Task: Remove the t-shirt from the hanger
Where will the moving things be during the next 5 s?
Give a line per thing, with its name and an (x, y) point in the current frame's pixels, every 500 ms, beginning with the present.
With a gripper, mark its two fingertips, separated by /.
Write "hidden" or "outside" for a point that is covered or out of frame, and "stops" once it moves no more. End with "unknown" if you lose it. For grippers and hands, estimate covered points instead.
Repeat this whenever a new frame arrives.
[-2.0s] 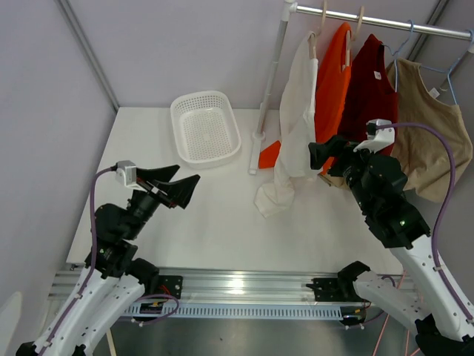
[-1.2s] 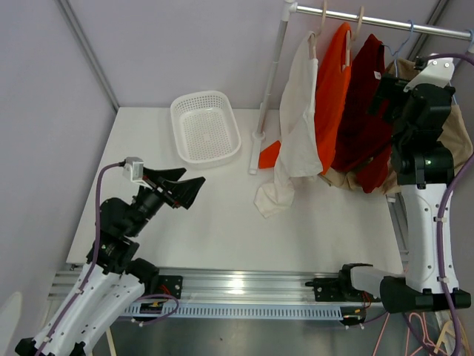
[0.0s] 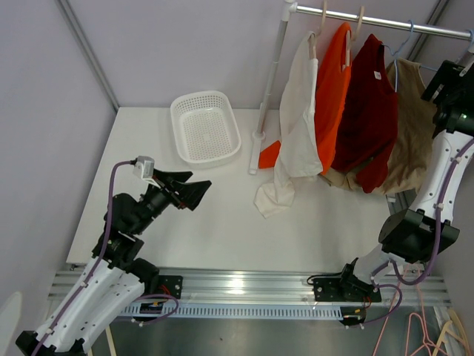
beige t-shirt: (416, 139) (415, 136) (414, 136) (413, 135) (413, 134) (413, 134) (411, 134) (408, 134) (403, 132) (397, 141) (381, 157)
dark red t-shirt: (367, 115) (367, 115) (367, 115) (367, 115) (367, 115) (367, 115) (367, 115) (366, 116) (364, 117) (362, 118) (358, 123)
blue wire hanger: (441, 78) (441, 76) (443, 76) (443, 76) (444, 76) (444, 76) (446, 76) (447, 75) (448, 64) (448, 75) (442, 86)
robot's left gripper: (192, 172)/(210, 180) (191, 170)/(209, 178) (193, 170)/(211, 178) (193, 170)/(211, 179) (193, 170)/(211, 179) (193, 170)/(212, 179) (193, 170)/(212, 179) (193, 170)/(212, 179) (193, 170)/(212, 179) (199, 170)/(219, 179) (234, 177)/(251, 204)
robot's right gripper: (435, 89)/(465, 100) (429, 91)/(458, 100) (437, 72)/(462, 79) (432, 84)/(447, 88) (433, 83)/(445, 87) (435, 81)/(446, 84) (437, 81)/(442, 82) (433, 80)/(433, 80) (441, 64)/(441, 64) (438, 84)/(438, 84) (425, 103)/(425, 103)

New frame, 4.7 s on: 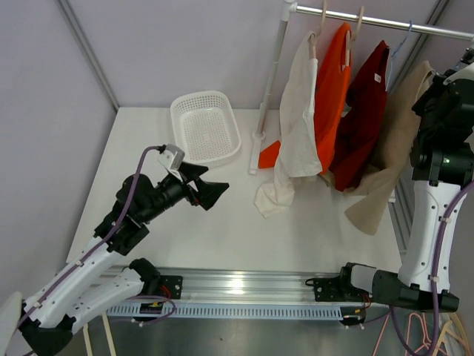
beige t-shirt: (387, 153) (377, 160) (373, 162) (373, 158) (372, 156) (361, 166) (352, 177) (353, 176) (347, 185) (305, 153) (257, 131)
dark red t-shirt: (360, 120) (355, 126) (353, 130) (353, 130) (353, 129) (352, 129) (352, 127) (355, 123) (358, 119) (354, 123) (350, 126)
blue wire hanger: (446, 82) (439, 91) (434, 94) (432, 92) (430, 91) (422, 99) (417, 109) (414, 116) (419, 109) (430, 93) (438, 82)
blue wire hanger: (390, 64) (388, 65) (387, 66) (386, 67) (386, 67) (385, 69) (383, 73) stops
white t-shirt: (294, 132) (294, 132) (294, 132) (294, 132) (294, 132) (292, 133) (289, 134) (288, 132) (289, 131) (286, 129) (281, 123)
robot's left gripper: (209, 168)/(228, 183) (273, 193)/(287, 228) (321, 186)/(336, 220) (345, 187)/(361, 220) (361, 206)/(361, 206) (354, 221)/(354, 221) (324, 224)/(324, 224) (337, 225)/(337, 225) (355, 189)/(355, 189) (324, 154)/(324, 154) (235, 36)/(235, 36)
robot's right gripper: (435, 89)/(435, 89) (418, 108)/(418, 108) (414, 106)/(414, 106) (410, 105)/(410, 105) (409, 101)/(409, 101) (406, 100)/(406, 100) (416, 100)/(416, 100) (414, 101)/(414, 101) (418, 99)/(418, 99) (429, 73)/(429, 73) (449, 56)/(449, 56)

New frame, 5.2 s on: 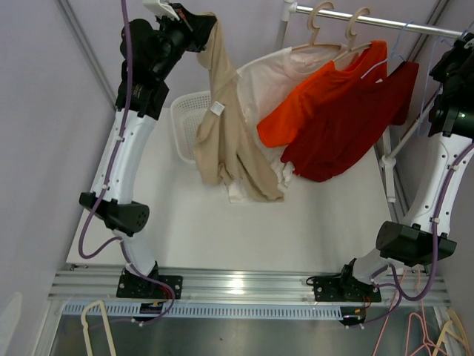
beige t-shirt: (230, 133) (224, 121) (219, 121) (216, 126) (215, 137) (219, 147) (219, 150) (219, 150) (219, 150) (213, 139) (207, 138)
blue wire hanger: (439, 80) (433, 79) (423, 82) (424, 83) (425, 86) (429, 88) (429, 88) (428, 87) (429, 86) (427, 86) (431, 86)
robot's left gripper: (214, 17)/(214, 17) outside outside outside (185, 33)/(185, 33) (187, 95)/(202, 88) (209, 113)/(234, 110) (215, 146)/(238, 143) (230, 148)/(230, 148) (211, 99)/(211, 99) (184, 114)/(184, 114)
robot's right gripper: (448, 55)/(448, 55) (436, 61)/(436, 61) (424, 73)/(424, 73) (413, 76)/(431, 82) (431, 64)/(466, 75) (419, 64)/(455, 75) (408, 66)/(443, 75) (399, 68)/(433, 77) (394, 72)/(427, 81) (392, 72)/(425, 80) (389, 65)/(421, 74)

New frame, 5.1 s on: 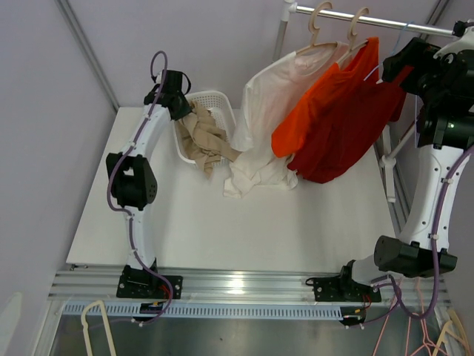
blue wire hanger: (385, 73) (385, 73) (385, 73) (386, 73) (388, 71) (390, 69) (390, 71) (390, 72) (390, 73) (391, 67) (395, 68)
robot's left gripper: (183, 115)/(188, 113) (174, 116)/(196, 105) (180, 81)/(207, 76) (184, 86)/(211, 84) (186, 87)/(213, 86) (189, 88)/(216, 87) (190, 88)/(217, 87) (190, 88)/(217, 87) (190, 89)/(217, 88) (192, 91)/(219, 90) (218, 98)/(246, 109)
robot's right gripper: (386, 61)/(417, 70) (373, 45)/(398, 57) (375, 53)/(396, 65) (381, 56)/(388, 60) (389, 56)/(389, 56) (393, 54)/(393, 54) (392, 56)/(392, 56) (390, 56)/(395, 58) (393, 58)/(393, 58) (392, 51)/(392, 51) (400, 55)/(400, 55)

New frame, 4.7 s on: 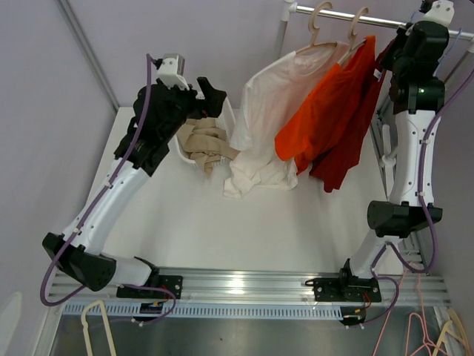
dark red t-shirt: (352, 125) (350, 133) (334, 138) (331, 139) (330, 140) (334, 152) (339, 168) (345, 175) (316, 163) (254, 149) (184, 114)
blue wire hanger: (392, 63) (397, 71) (363, 84) (357, 87) (356, 88) (364, 92) (363, 99) (362, 109) (363, 96) (368, 82) (376, 73)
robot's left gripper: (198, 92)/(225, 93) (243, 115)/(272, 135) (295, 173)/(316, 202) (311, 175)/(331, 202) (318, 169)/(321, 172) (317, 185)/(317, 185) (302, 210)/(302, 210) (320, 176)/(320, 176) (325, 179)/(325, 179) (223, 63)/(223, 63) (195, 17)/(195, 17)
robot's right gripper: (393, 50)/(393, 50) (400, 61)/(400, 61) (363, 73)/(363, 73) (356, 77)/(356, 77) (358, 77)/(358, 77) (370, 73)/(370, 73) (386, 70)/(386, 70) (377, 72)/(377, 72) (395, 57)/(395, 57) (379, 47)/(379, 47) (390, 37)/(390, 37)

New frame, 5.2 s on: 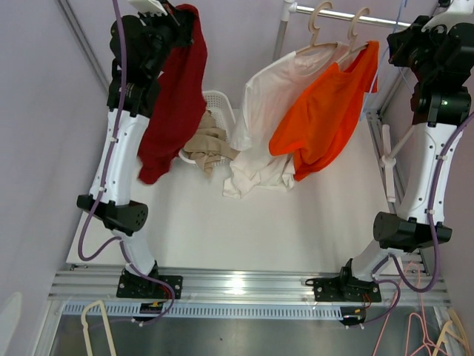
dark red t-shirt: (173, 100) (187, 88) (191, 82) (199, 83) (208, 93) (209, 113) (210, 134) (210, 141) stops
blue wire hanger: (378, 71) (375, 75) (378, 77) (377, 77) (373, 76) (367, 78) (365, 80) (369, 83) (371, 81) (374, 80) (379, 80)
robot's left gripper: (194, 11)/(194, 11) outside outside outside outside (197, 54)/(197, 54) (208, 135)/(210, 134) (195, 143)/(211, 132) (193, 88)/(219, 91) (244, 108)/(264, 130) (244, 106)/(264, 129)
robot's right gripper: (391, 37)/(391, 37) (382, 49)/(382, 49) (382, 56)/(385, 56) (386, 51)/(408, 55) (388, 53)/(412, 57) (384, 44)/(409, 48) (344, 46)/(366, 48) (333, 46)/(355, 49) (330, 55)/(353, 60) (337, 53)/(358, 60) (348, 55)/(354, 57)

